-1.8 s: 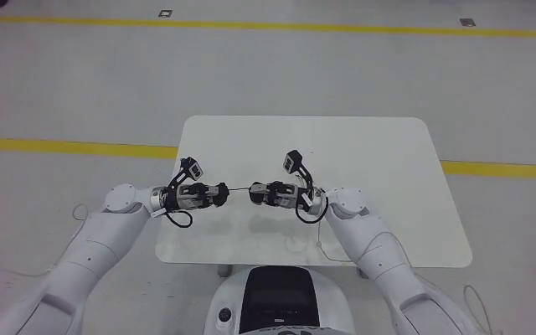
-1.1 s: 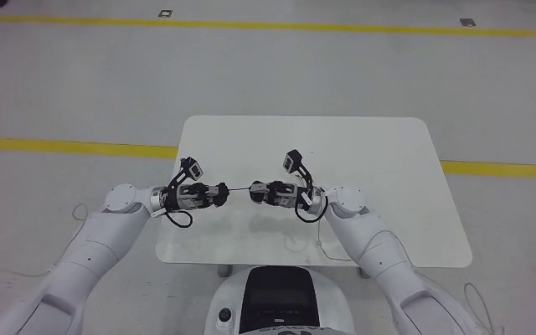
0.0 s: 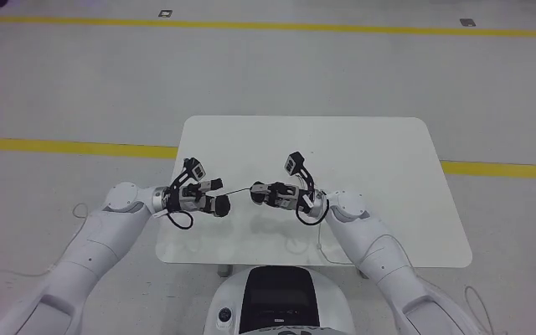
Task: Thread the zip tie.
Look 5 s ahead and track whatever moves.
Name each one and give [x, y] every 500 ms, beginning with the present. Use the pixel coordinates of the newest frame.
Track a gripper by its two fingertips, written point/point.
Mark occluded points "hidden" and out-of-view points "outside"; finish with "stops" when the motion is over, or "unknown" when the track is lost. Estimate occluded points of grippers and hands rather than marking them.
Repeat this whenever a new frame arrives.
black zip tie: [236, 192] [232, 196] [227, 199] [225, 201] [224, 202] [223, 203] [222, 203] [221, 203] [221, 202] [222, 199] [223, 196]
robot's left gripper: [229, 207]/[219, 182] [235, 211]/[226, 188] [237, 212]/[229, 189] [240, 205]/[239, 199] [239, 202]/[238, 199] [239, 201]/[239, 200] [239, 202]/[239, 202] [237, 201]/[237, 201] [239, 202]/[239, 201] [238, 196]/[238, 196] [240, 193]/[240, 193]
robot's right gripper: [250, 188]/[250, 188] [246, 191]/[246, 192] [243, 195]/[243, 195] [241, 197]/[241, 197] [241, 201]/[241, 202] [239, 203]/[239, 203] [239, 204]/[239, 204] [252, 184]/[249, 207] stops

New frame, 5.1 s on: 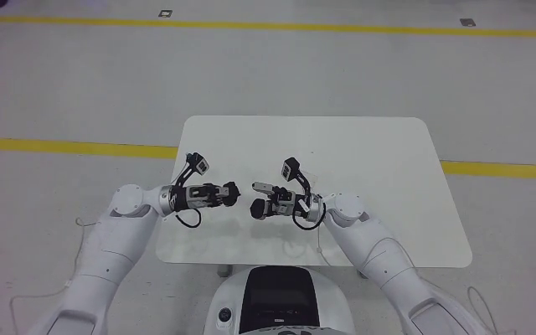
robot's right gripper: [255, 183]/[251, 209] [255, 182]/[252, 208] [266, 176]/[274, 195] [262, 171]/[293, 183] [263, 170]/[299, 174] [273, 175]/[314, 170] [273, 181]/[314, 172] [272, 184]/[312, 175] [275, 187]/[314, 178] [285, 185]/[308, 180] [297, 186]/[302, 185]

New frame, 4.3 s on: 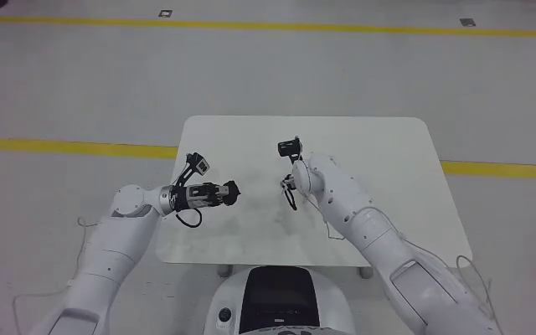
robot's right gripper: [277, 185]/[313, 178] [295, 185]/[302, 183] [293, 187]/[307, 185] [295, 189]/[306, 187] [298, 187]/[298, 187] [296, 183]/[296, 183] [298, 181]/[298, 181] [296, 178]/[297, 178] [291, 179]/[301, 178] [295, 181]/[303, 180] [295, 184]/[303, 183]

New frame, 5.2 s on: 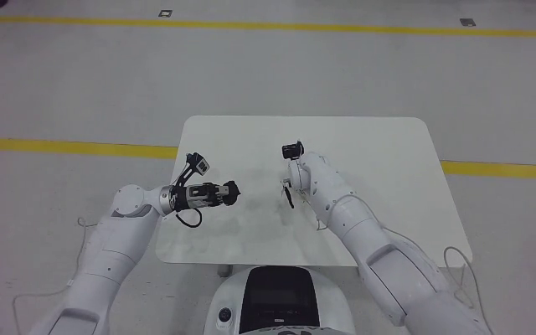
black zip tie: [282, 187] [282, 187] [280, 186] [283, 184] [292, 183] [293, 176] [290, 165] [284, 168] [276, 174] [260, 178] [251, 178]
robot's right gripper: [295, 185]/[303, 183] [295, 185]/[303, 183] [299, 185]/[300, 185] [295, 178]/[296, 178] [302, 175]/[302, 175] [292, 166]/[293, 166] [289, 157]/[290, 157] [285, 166]/[286, 166] [274, 172]/[275, 172] [254, 179]/[255, 179] [250, 177]/[251, 177]

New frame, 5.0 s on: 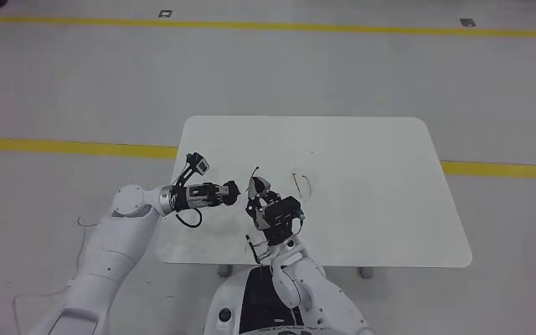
black zip tie: [251, 178] [250, 179] [246, 180] [244, 181] [243, 182] [240, 184] [239, 185] stops
robot's right gripper: [250, 177]/[251, 177] [249, 177]/[249, 177] [244, 178]/[244, 177] [243, 178]/[244, 178] [243, 180]/[243, 179] [239, 182]/[240, 182] stops

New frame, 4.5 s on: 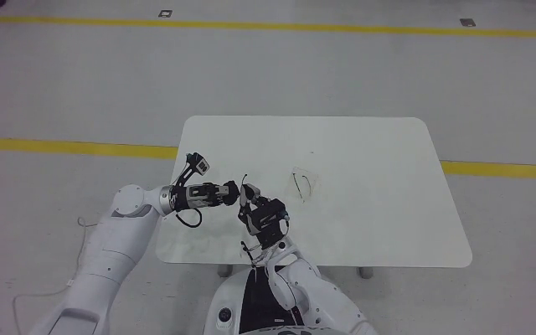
black zip tie: [223, 195] [223, 195] [223, 195] [221, 192] [214, 185] [211, 180] [219, 180] [224, 179] stops
black zip tie: [241, 187] [241, 188] [241, 190] [238, 187] [228, 176] [223, 168] [231, 167] [237, 166] stops
robot's left gripper: [238, 191]/[238, 191] [238, 191]/[238, 191] [238, 191]/[238, 191] [238, 191]/[238, 191] [225, 177]/[225, 177] [223, 173]/[222, 173] [236, 175]/[235, 174] stops
robot's right gripper: [241, 185]/[241, 184] [240, 186]/[241, 185] [232, 192]/[267, 177] [227, 199]/[277, 178] [231, 201]/[283, 173] [231, 197]/[279, 164] [230, 198]/[274, 163] [229, 199]/[272, 162] [230, 189]/[253, 168] [234, 184]/[246, 173] [235, 183]/[246, 172]

